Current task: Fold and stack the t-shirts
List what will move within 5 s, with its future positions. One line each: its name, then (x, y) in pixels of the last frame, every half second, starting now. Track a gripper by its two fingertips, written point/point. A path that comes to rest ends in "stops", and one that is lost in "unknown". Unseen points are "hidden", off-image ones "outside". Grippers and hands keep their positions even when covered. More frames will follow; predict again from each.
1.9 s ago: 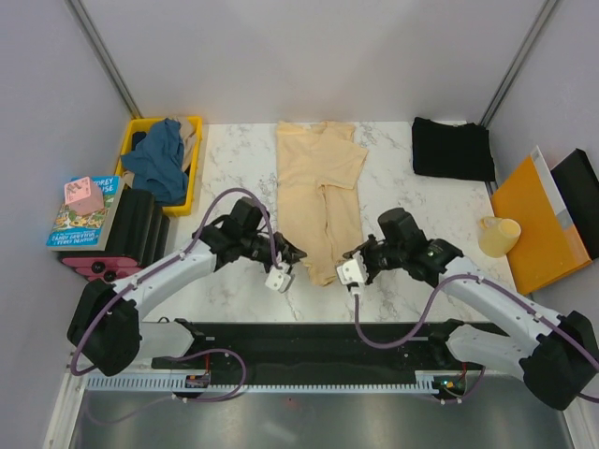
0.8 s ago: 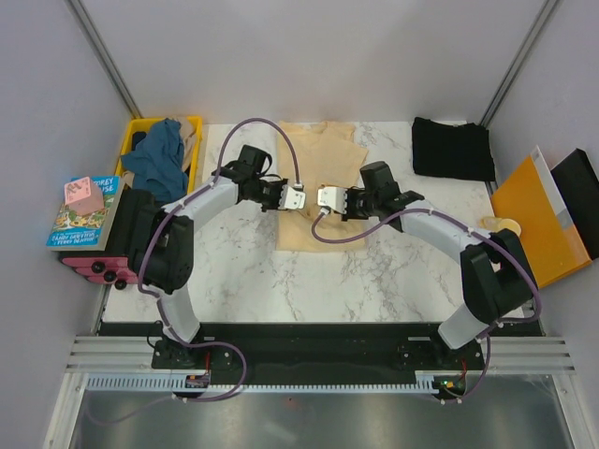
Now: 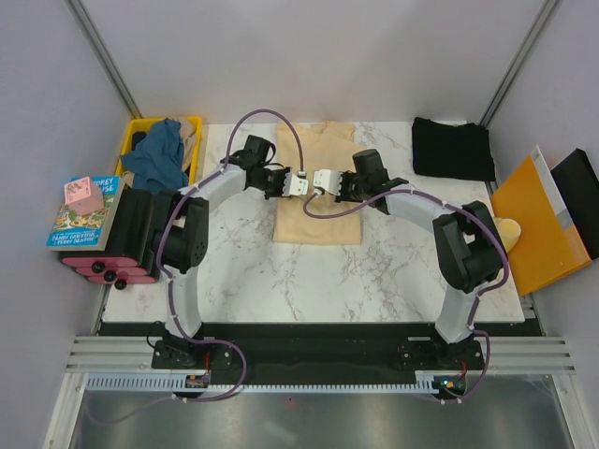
robot's left gripper: (294, 193)/(294, 193) (292, 183)/(292, 183) (290, 179)/(290, 179) (288, 169)/(288, 178) (275, 154)/(281, 181) (277, 137)/(285, 163) (297, 161)/(297, 161) (295, 184)/(295, 184) (294, 179)/(294, 179) (283, 157)/(286, 175) (279, 190)/(272, 217)
robot's right gripper: (343, 187)/(343, 187) (344, 180)/(344, 180) (345, 177)/(345, 177) (346, 183)/(349, 166) (355, 170)/(362, 152) (350, 153)/(350, 153) (330, 172)/(330, 172) (332, 178)/(332, 178) (342, 169)/(342, 169) (347, 165)/(357, 150) (365, 215)/(365, 194)

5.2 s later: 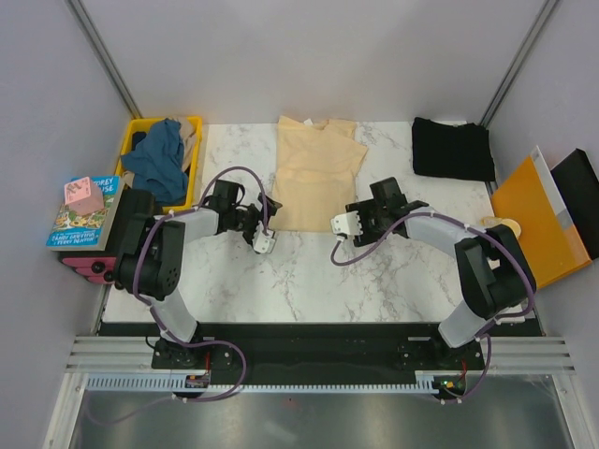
beige t-shirt: (315, 176) (315, 176) (316, 176) (317, 177) (316, 191) (315, 212) (318, 211) (319, 209) (319, 205) stops
robot's left gripper: (282, 207)/(272, 232) (288, 212)/(277, 236) (288, 216)/(282, 227) (283, 225)/(283, 225) (281, 228)/(281, 228) (282, 237)/(282, 237) (291, 180)/(291, 180) (290, 184)/(290, 184) (288, 164)/(286, 180) (277, 155)/(281, 180) (289, 167)/(289, 167)
robot's right gripper: (365, 232)/(360, 212) (351, 237)/(344, 218) (345, 226)/(342, 212) (343, 224)/(343, 224) (348, 232)/(348, 232) (354, 242)/(354, 242) (354, 201)/(354, 201) (350, 187)/(350, 187) (347, 181)/(349, 165) (361, 161)/(361, 161) (351, 163)/(361, 152)

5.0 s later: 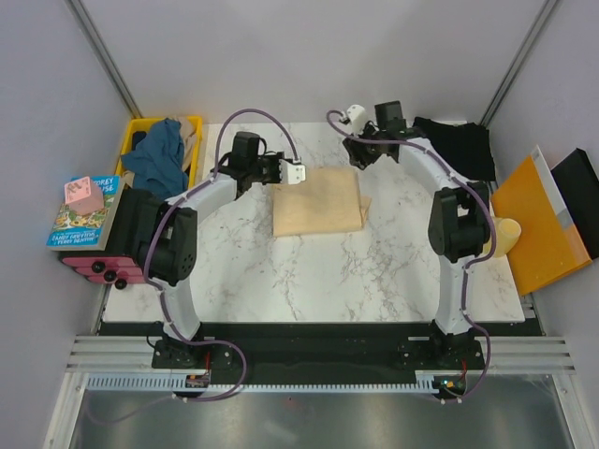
beige t-shirt: (318, 201) (318, 201) (318, 201) (318, 201) (318, 201) (317, 201) (313, 201) (309, 199) (324, 186) (361, 164) (386, 155)
robot's left gripper: (289, 167)/(289, 167) (297, 195)/(297, 195) (291, 187)/(291, 187) (309, 177)/(309, 177) (328, 184)/(328, 184) (324, 195)/(324, 195) (322, 196)/(322, 196) (317, 198)/(317, 198) (301, 179)/(301, 179) (296, 178)/(296, 178) (292, 182)/(292, 182)
robot's right gripper: (351, 163)/(361, 152) (355, 189)/(358, 187) (355, 197)/(359, 197) (375, 197)/(381, 198) (368, 207)/(373, 211) (353, 205)/(357, 208) (332, 207)/(337, 209) (329, 212)/(329, 212) (356, 186)/(356, 186) (386, 163)/(386, 163) (416, 150)/(416, 150)

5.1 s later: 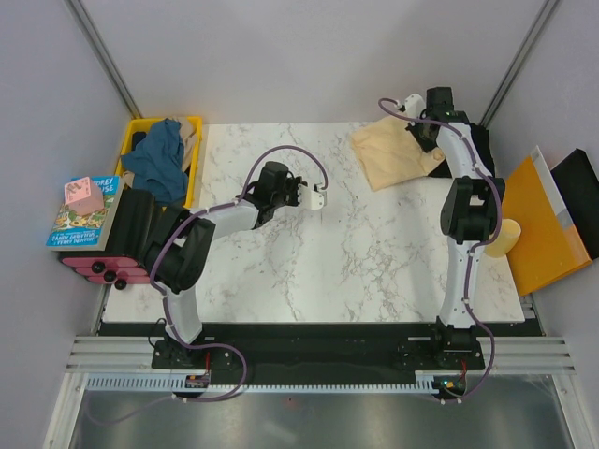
beige t-shirt: (394, 152) (411, 147) (425, 145) (439, 144) (452, 138) (437, 136) (424, 127) (436, 129) (453, 137) (466, 149) (467, 150)
robot's right gripper: (427, 146)/(427, 146) (444, 144)/(444, 144) (469, 142)/(469, 142) (473, 143)/(473, 143) (495, 130)/(495, 130) (467, 133)/(467, 133) (449, 119)/(449, 119) (468, 111)/(468, 111) (490, 138)/(490, 138) (483, 153)/(506, 143) (491, 123)/(504, 118)

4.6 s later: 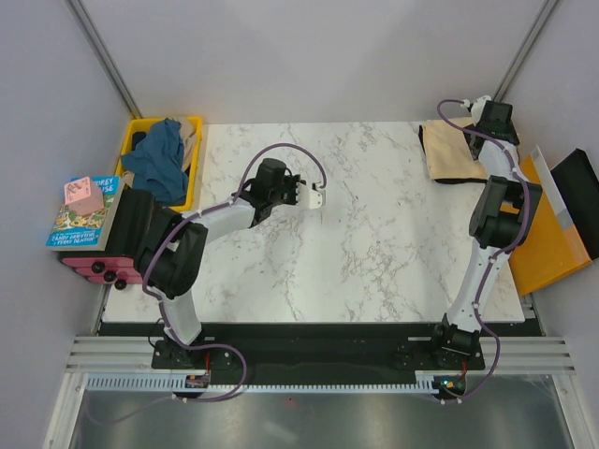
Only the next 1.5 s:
robot's left gripper: (290, 181)/(290, 181) (289, 181)/(289, 181) (263, 144)/(280, 169) (231, 148)/(255, 168)
robot's right gripper: (486, 151)/(511, 142) (479, 120)/(479, 120) (444, 167)/(475, 162) (445, 148)/(481, 146)

